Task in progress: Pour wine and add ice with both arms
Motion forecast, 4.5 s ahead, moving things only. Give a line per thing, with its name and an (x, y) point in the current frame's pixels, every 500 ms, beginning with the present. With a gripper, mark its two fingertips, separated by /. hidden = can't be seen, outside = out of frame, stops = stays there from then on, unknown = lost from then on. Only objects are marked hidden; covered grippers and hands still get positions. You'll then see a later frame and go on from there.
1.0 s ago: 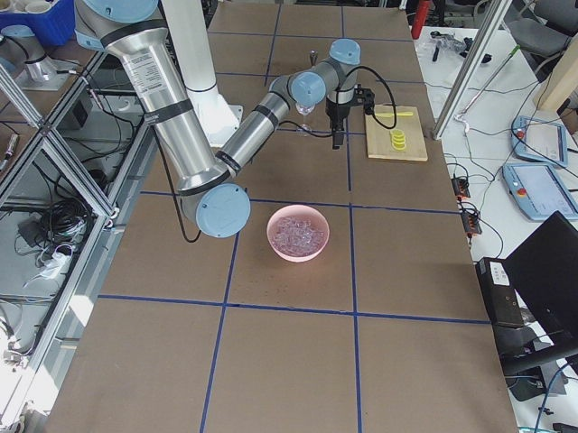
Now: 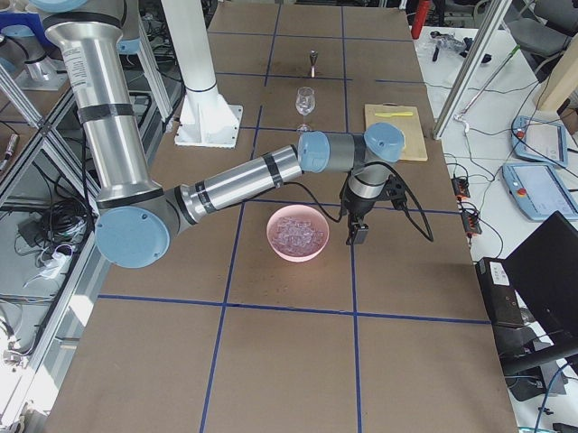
robot's right gripper: (342, 218)/(349, 245) (346, 235)/(351, 264) (345, 266)/(347, 299) (333, 272)/(331, 305) stops

